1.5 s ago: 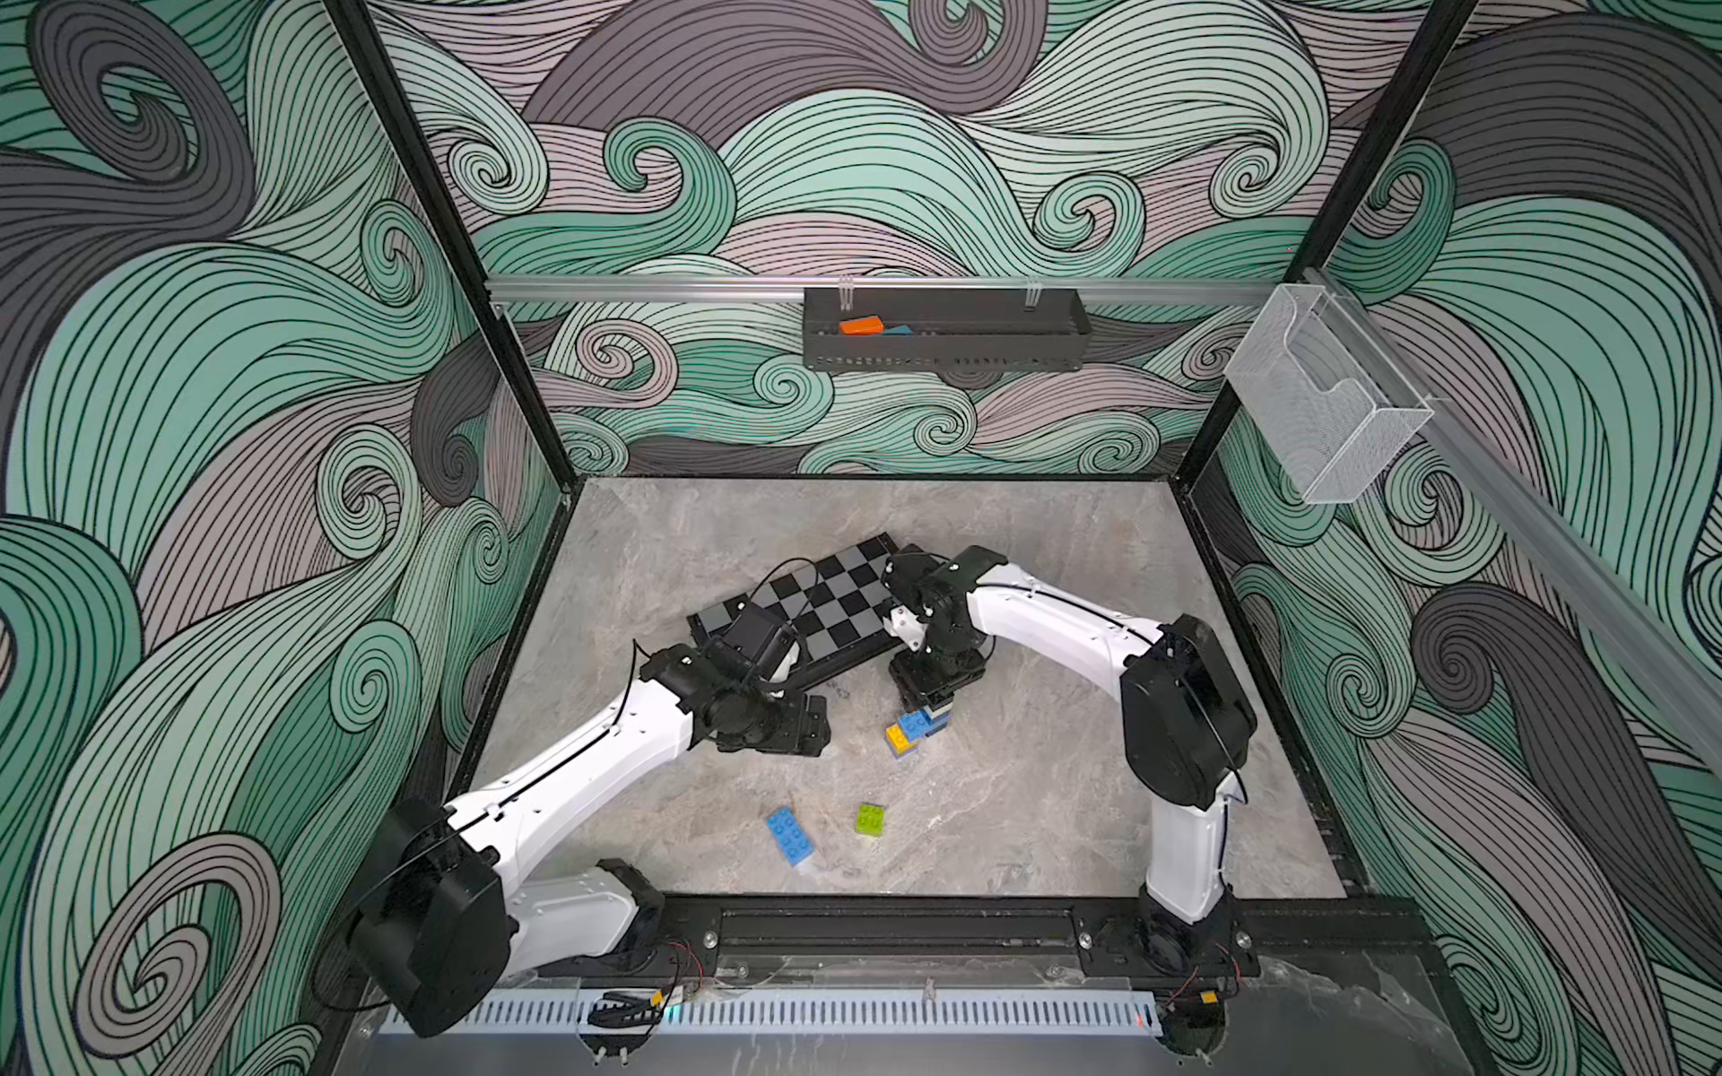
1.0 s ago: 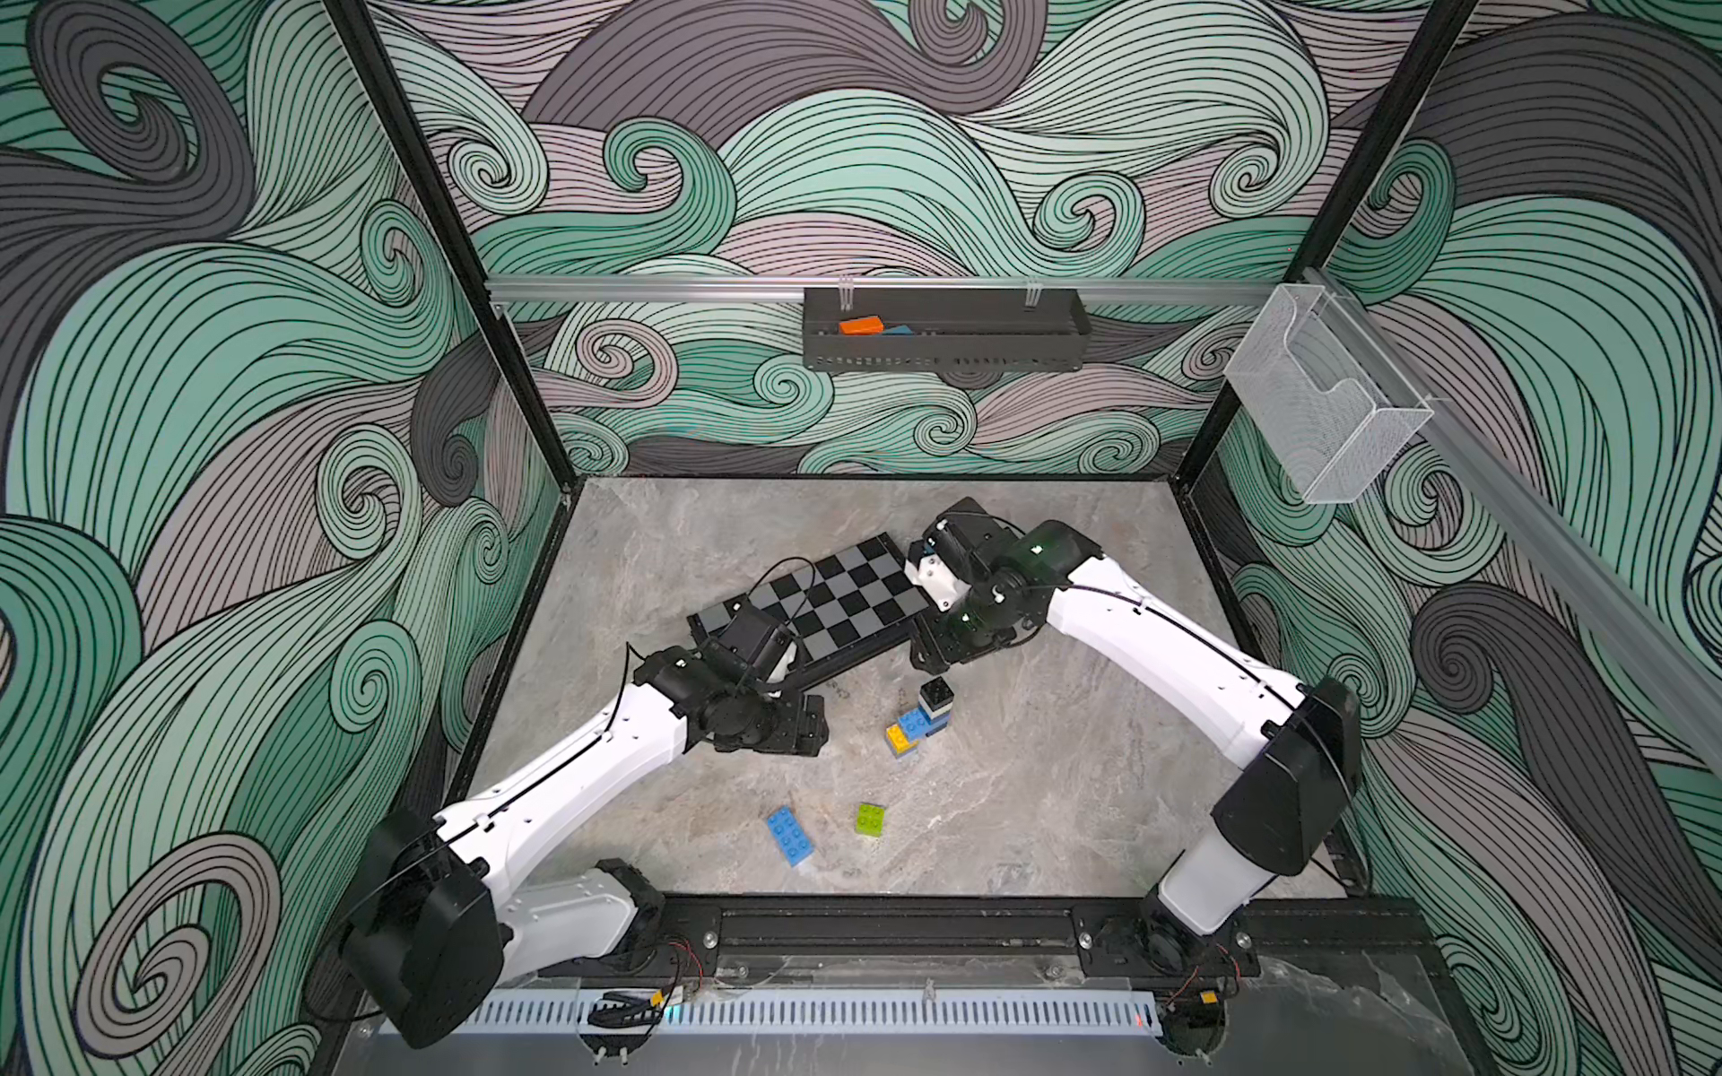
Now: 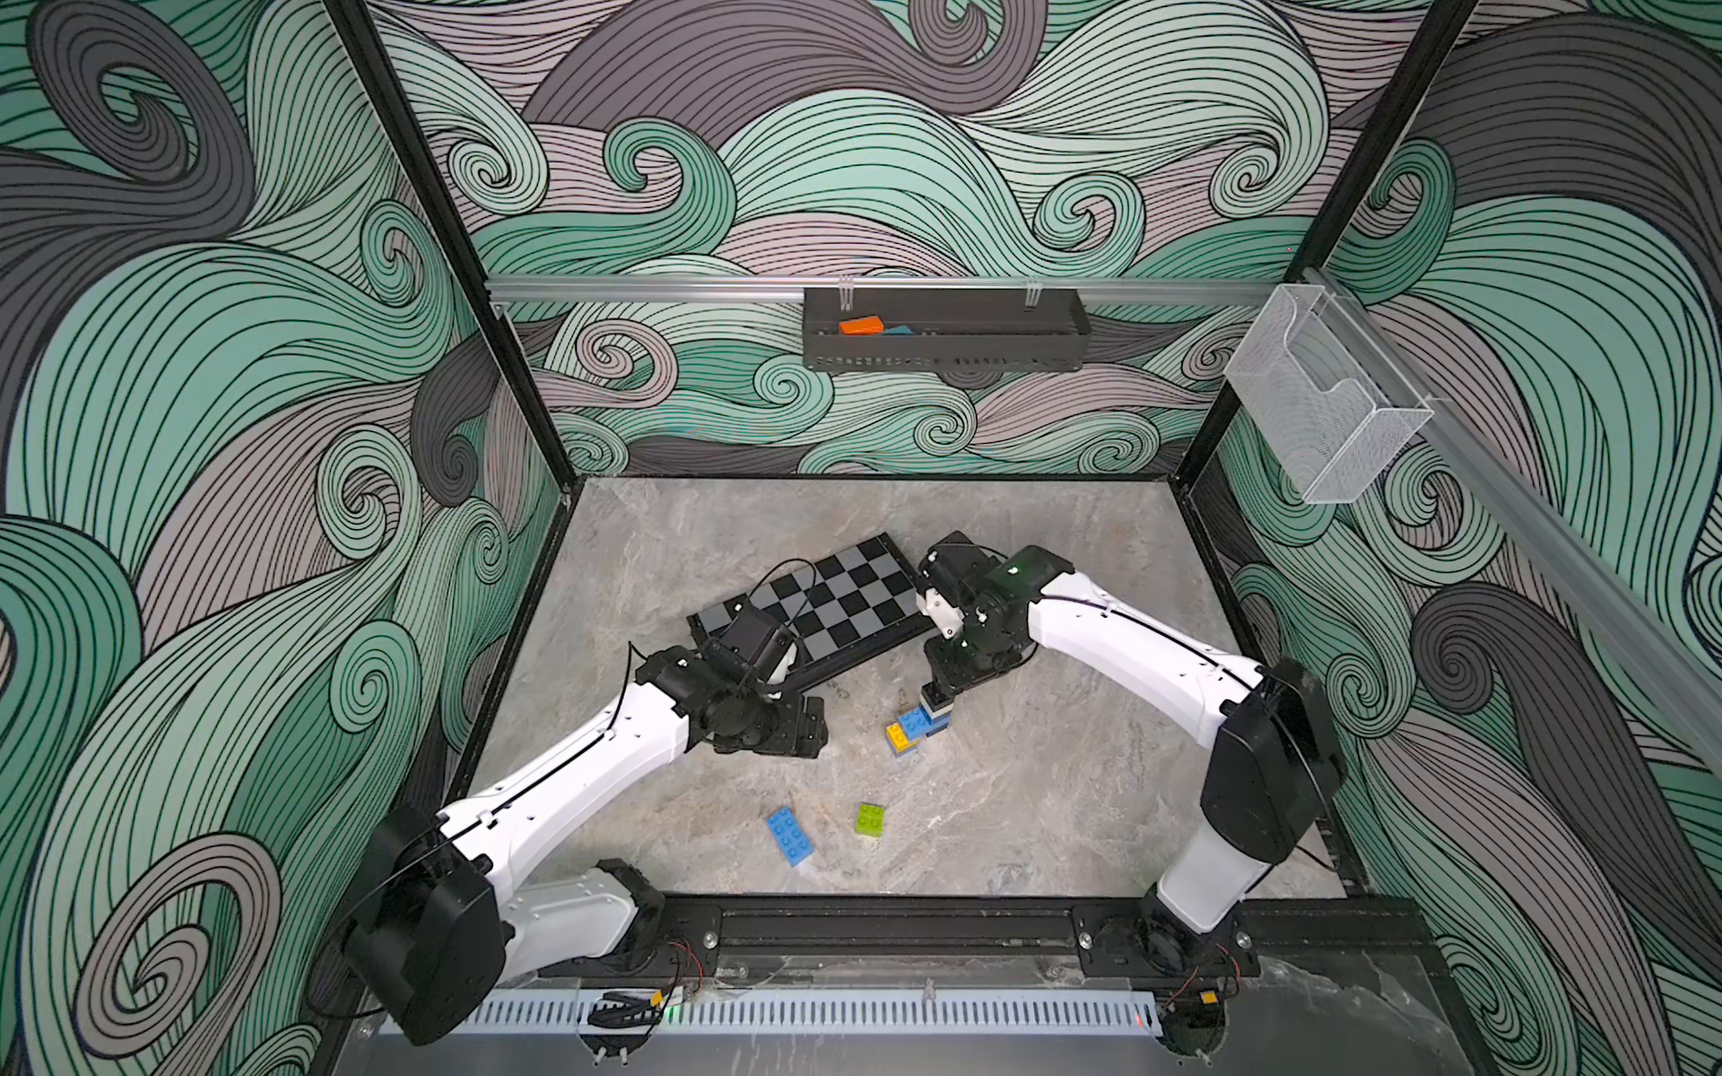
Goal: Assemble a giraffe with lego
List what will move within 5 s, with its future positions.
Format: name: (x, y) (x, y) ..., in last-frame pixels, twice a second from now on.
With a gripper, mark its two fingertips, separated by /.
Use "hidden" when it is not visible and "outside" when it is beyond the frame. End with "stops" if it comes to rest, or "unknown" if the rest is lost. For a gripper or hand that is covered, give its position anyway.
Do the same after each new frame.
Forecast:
long blue lego brick: (788, 834) (788, 834) (788, 834) (788, 834) (788, 834) (788, 834) (780, 838) (780, 841) (871, 737) (968, 666) (1021, 667)
robot's left gripper: (764, 737)/(825, 739) (765, 736)/(826, 739) (761, 729)/(823, 732) (716, 728)/(777, 712) (696, 751)/(749, 715) (686, 747)/(739, 710) (678, 744)/(732, 707) (678, 743)/(732, 706) (692, 734)/(744, 700) (799, 717)/(850, 704) (861, 723)/(912, 713)
robot's right gripper: (938, 689)/(966, 677) (937, 688)/(970, 675) (919, 651)/(965, 634) (896, 765)/(941, 716) (818, 833)/(856, 778) (794, 877)/(828, 822) (770, 873)/(796, 830) (785, 859)/(798, 835) (842, 770)/(855, 745) (987, 687)/(1007, 670) (1022, 689)/(1045, 678)

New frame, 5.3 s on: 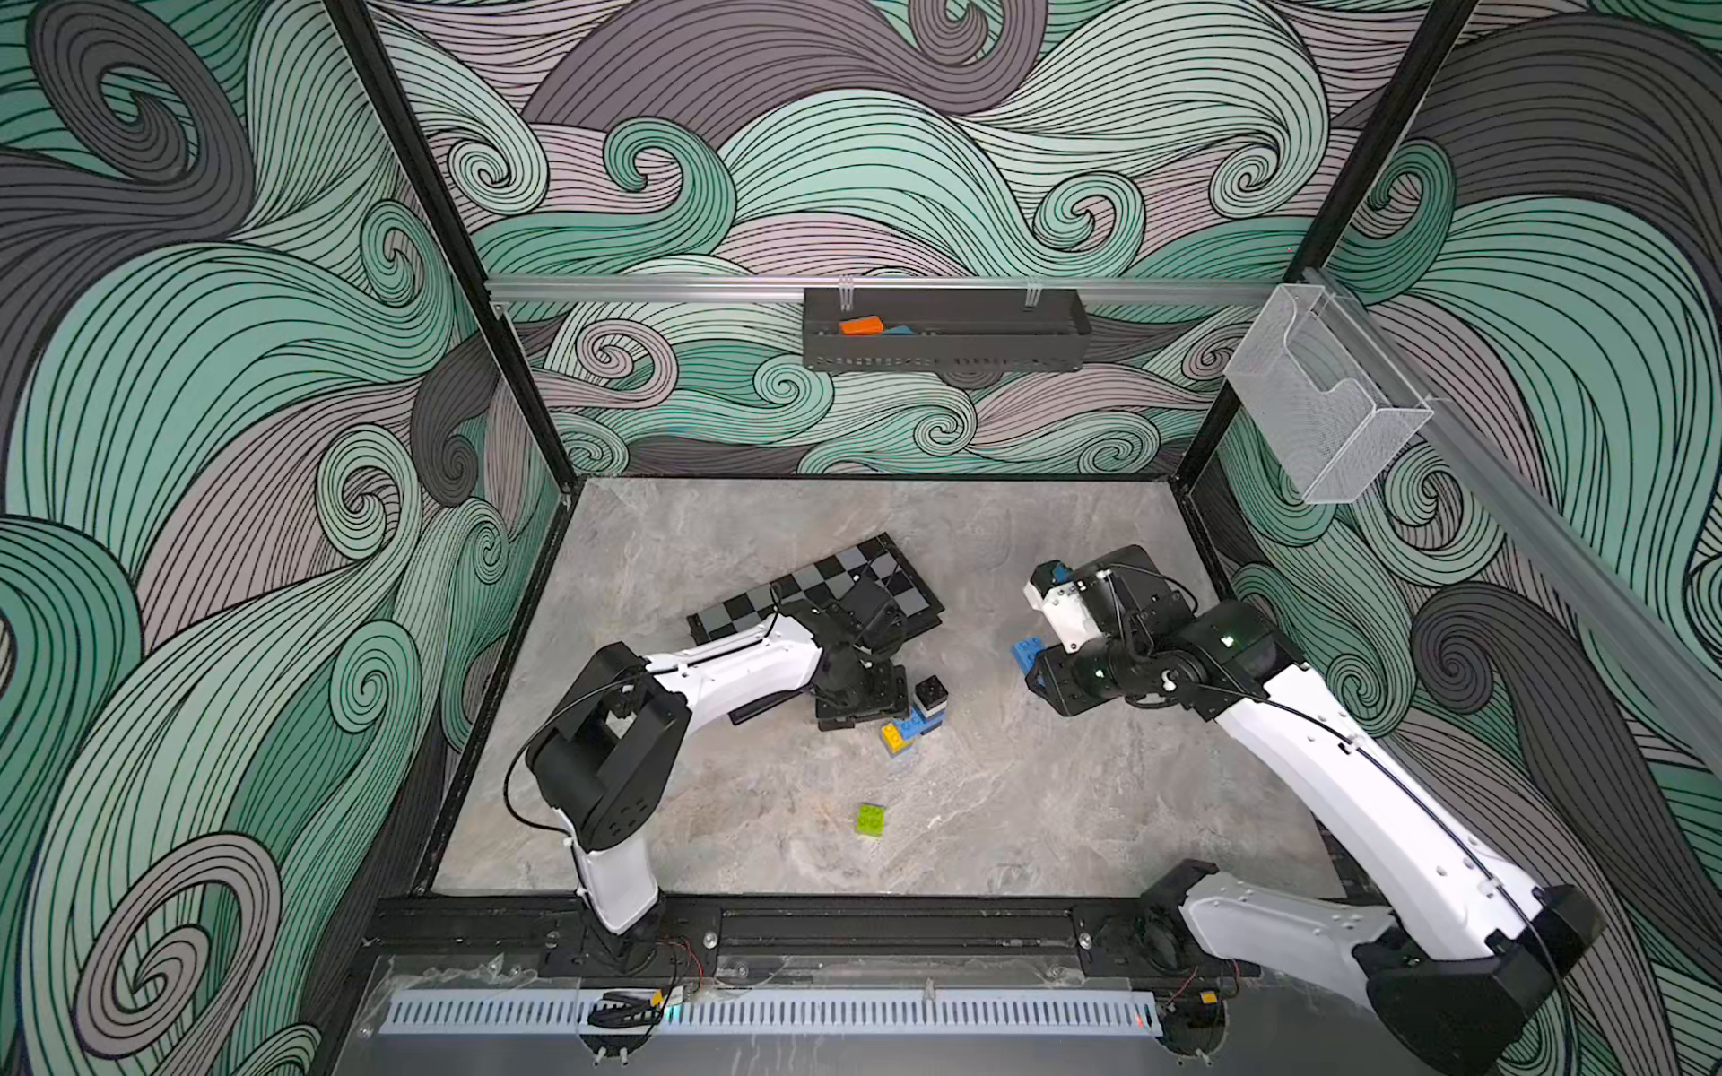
long blue lego brick: (1033, 659) (1043, 664) (1048, 667) (1029, 657) (992, 648) (969, 667) (957, 684) stops
robot's left gripper: (855, 724)/(907, 715) (861, 722)/(912, 716) (851, 691)/(902, 699) (849, 693)/(899, 701) (841, 683)/(892, 685) (816, 674)/(865, 664) (841, 671)/(886, 654) (855, 674)/(899, 655) (865, 677)/(908, 657) (873, 689)/(917, 670) (880, 703)/(925, 686)
robot's right gripper: (1031, 682)/(1054, 673) (1042, 682)/(1066, 674) (1047, 687)/(1071, 679) (1026, 681)/(1047, 669) (996, 665)/(1012, 648) (959, 691)/(970, 670) (966, 705)/(972, 681) stops

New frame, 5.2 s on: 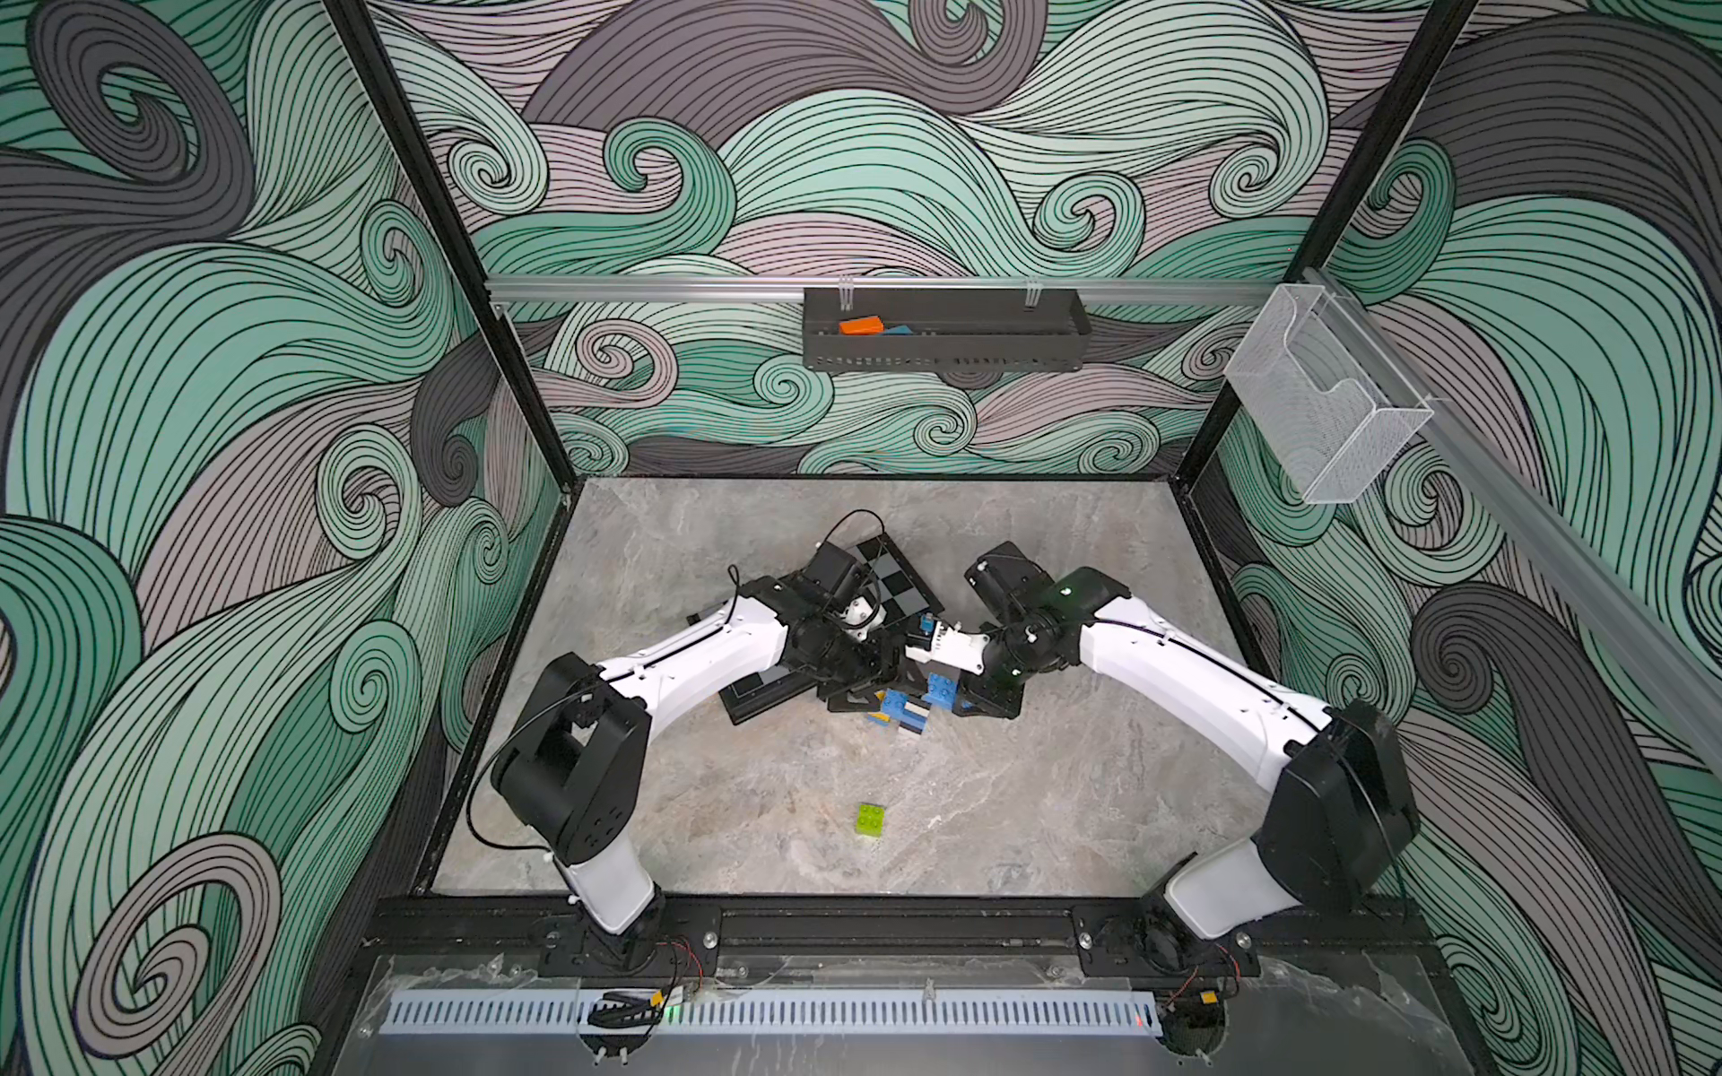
robot's left gripper: (881, 707)/(926, 691) (894, 717)/(934, 695) (898, 716)/(936, 692) (887, 704)/(924, 678) (873, 692)/(909, 664) (839, 673)/(874, 645) (759, 693)/(796, 661) (734, 698)/(770, 663) (735, 698)/(771, 664) (736, 698)/(772, 664) (759, 685)/(803, 665)
robot's right gripper: (956, 711)/(962, 689) (964, 718)/(970, 696) (962, 718)/(970, 698) (952, 704)/(961, 684) (930, 687)/(947, 651) (925, 705)/(952, 646) (860, 856)/(880, 790) (849, 850)/(869, 791) (861, 842)/(872, 804) (864, 810)/(872, 785) (926, 651)/(945, 634)

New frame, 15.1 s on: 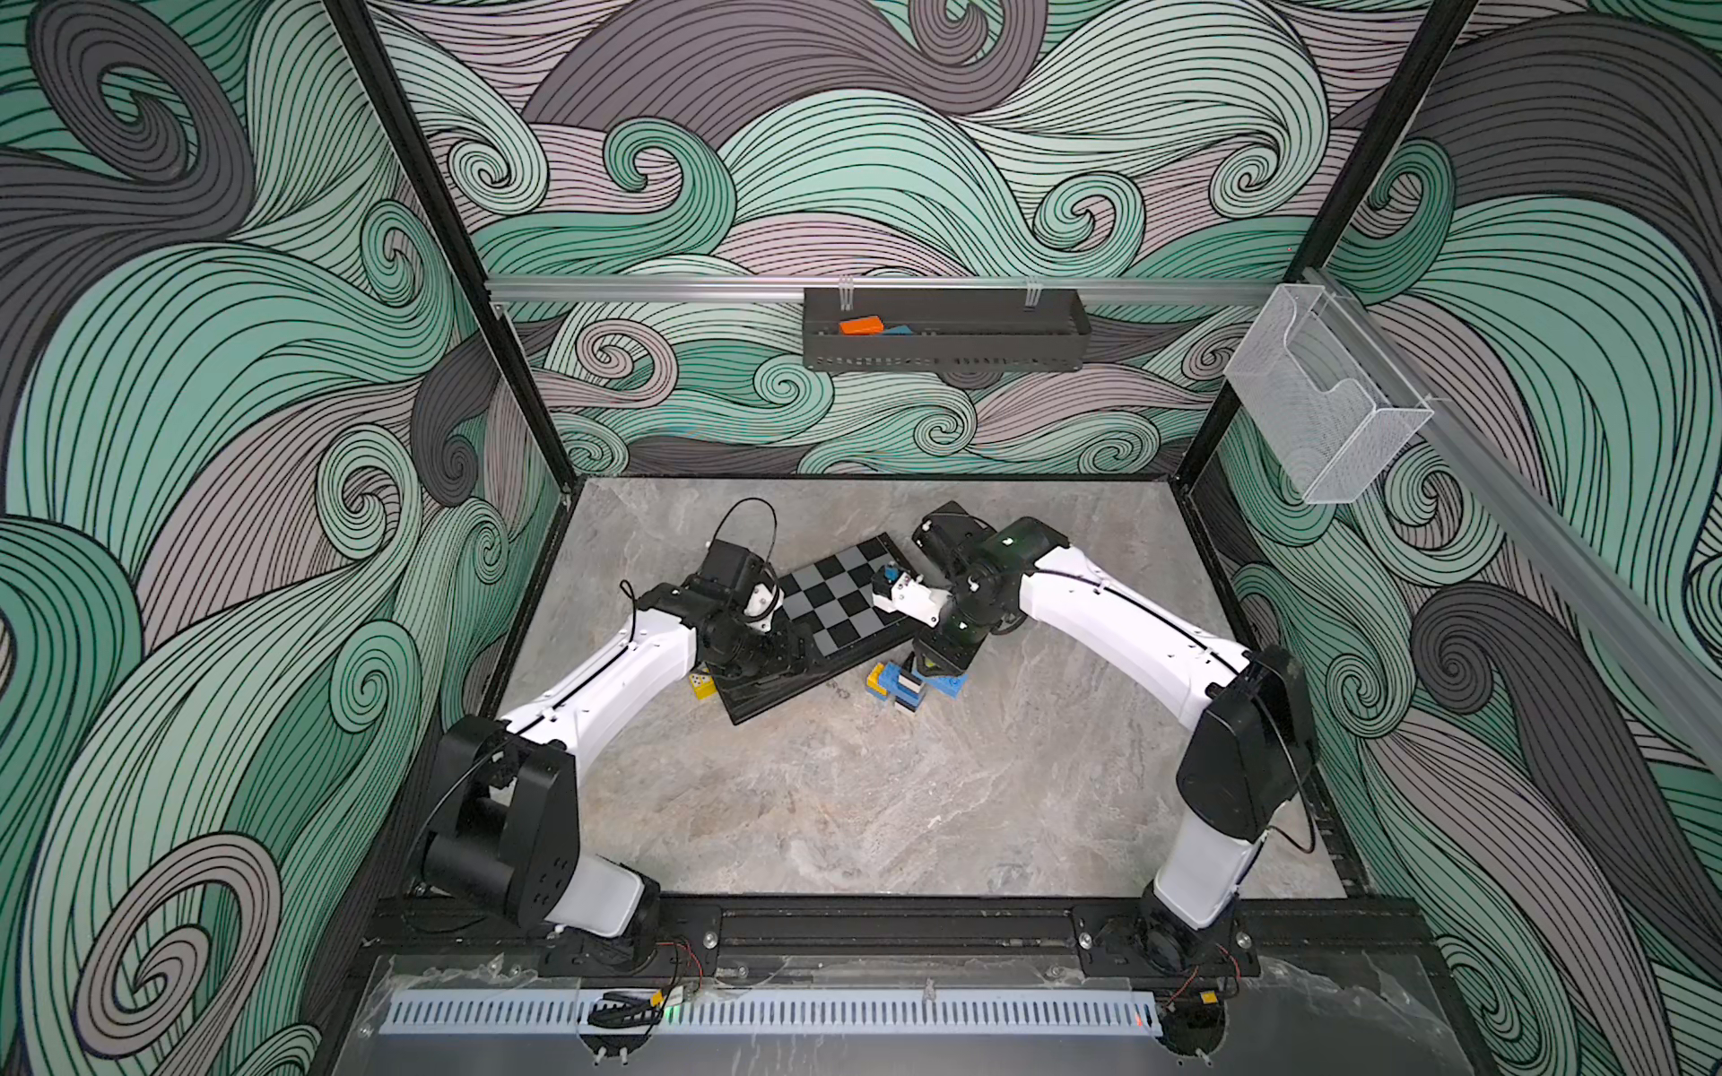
long blue lego brick: (939, 681) (939, 675) (942, 675) (939, 683) (939, 681) (950, 676) (957, 679) (969, 693) (971, 707) (970, 724) (967, 736)
small lime green lego brick: hidden hidden hidden hidden hidden (950, 659) (963, 663) (979, 679) (984, 694) (982, 714) (979, 728)
robot's right gripper: (926, 670)/(937, 652) (930, 681)/(946, 659) (926, 678)/(946, 648) (929, 681)/(948, 652) (925, 672)/(942, 651) (931, 665)/(946, 648) (948, 663)/(962, 654) (968, 678)/(980, 675) (973, 699)/(985, 702) (976, 705)/(988, 713) (967, 725)/(980, 737)

